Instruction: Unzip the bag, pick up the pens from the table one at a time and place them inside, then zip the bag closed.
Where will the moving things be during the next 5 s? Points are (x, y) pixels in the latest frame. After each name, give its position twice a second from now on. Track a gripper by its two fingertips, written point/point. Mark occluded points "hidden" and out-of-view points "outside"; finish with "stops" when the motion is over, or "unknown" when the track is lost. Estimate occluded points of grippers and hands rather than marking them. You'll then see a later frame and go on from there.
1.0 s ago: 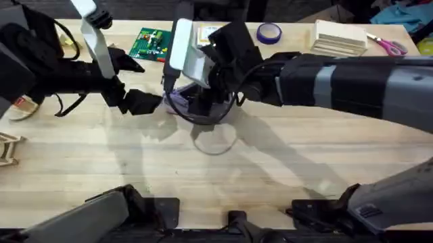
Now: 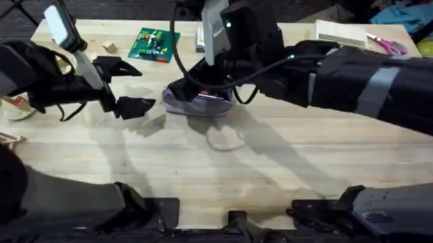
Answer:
robot's left gripper: (142, 73)/(156, 96) (150, 76)/(161, 97) (150, 76)/(161, 97) (150, 76)/(161, 97) (150, 76)/(161, 97) (150, 76)/(161, 97) (150, 76)/(161, 97) (150, 76)/(161, 97) (152, 79)/(163, 99) (170, 82)/(176, 100) (173, 91)/(173, 91)
robot's right gripper: (175, 81)/(200, 61) (172, 82)/(199, 68) (156, 75)/(188, 62) (154, 77)/(185, 64) (154, 84)/(182, 72) (165, 85)/(176, 81) (170, 83)/(170, 83) (168, 76)/(168, 76) (168, 76)/(168, 76) (168, 76)/(168, 76) (172, 78)/(172, 78)

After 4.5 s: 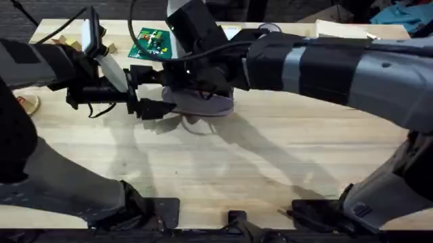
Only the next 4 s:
robot's left gripper: (170, 82)/(176, 100) (173, 91)/(173, 91) (174, 91)/(174, 91) (174, 92)/(174, 92) (175, 92)/(175, 92) (175, 92)/(175, 92) (175, 93)/(175, 93) (168, 82)/(177, 104) (159, 66)/(169, 93)
robot's right gripper: (168, 76)/(168, 76) (172, 78)/(172, 78) (217, 73)/(217, 73) (242, 74)/(242, 74) (251, 76)/(251, 76) (252, 85)/(252, 85) (253, 72)/(282, 74) (257, 68)/(287, 69) (268, 67)/(303, 57)

